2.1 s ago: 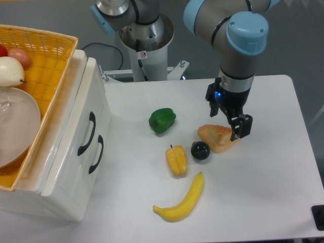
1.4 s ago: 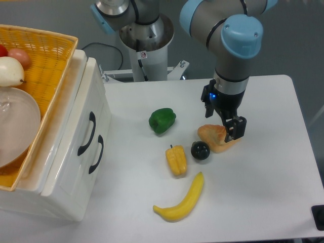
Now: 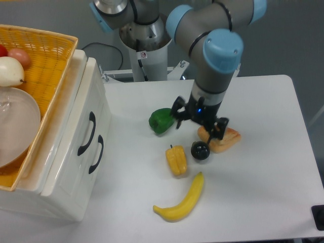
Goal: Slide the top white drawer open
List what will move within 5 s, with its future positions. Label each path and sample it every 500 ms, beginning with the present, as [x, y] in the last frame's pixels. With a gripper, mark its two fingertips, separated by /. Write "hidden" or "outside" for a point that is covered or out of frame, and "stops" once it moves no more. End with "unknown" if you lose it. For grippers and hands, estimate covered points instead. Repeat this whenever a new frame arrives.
gripper: [207, 139]/[178, 126] [190, 149]/[160, 141] [159, 145]/[130, 137] [144, 143]/[114, 134] [135, 141]/[106, 131] [124, 141]/[95, 130] [119, 141]/[90, 129] [118, 142]/[89, 130] stops

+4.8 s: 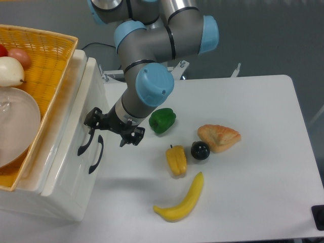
top white drawer with black handle: [50, 132] [50, 132] [50, 132] [50, 132] [54, 132] [59, 133] [64, 133] [71, 133] [78, 134] [86, 135] [95, 135]
gripper: [120, 144]/[91, 132] [120, 145]/[91, 133] [119, 145]/[91, 133] [119, 146]/[91, 135] [122, 150]/[94, 138] [126, 151]/[98, 140] [132, 153]/[103, 142] [139, 154]/[110, 143] [147, 156]/[118, 145] [154, 157]/[126, 146] [166, 157]/[138, 146]

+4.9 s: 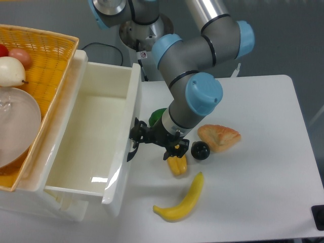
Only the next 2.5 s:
top white drawer with black handle: [94, 135] [100, 136] [106, 136] stops
gripper: [163, 157]/[135, 146] [172, 157]/[144, 146] [179, 158]/[152, 147] [179, 158]/[151, 147] [176, 156]/[148, 145] [195, 152]/[167, 141]

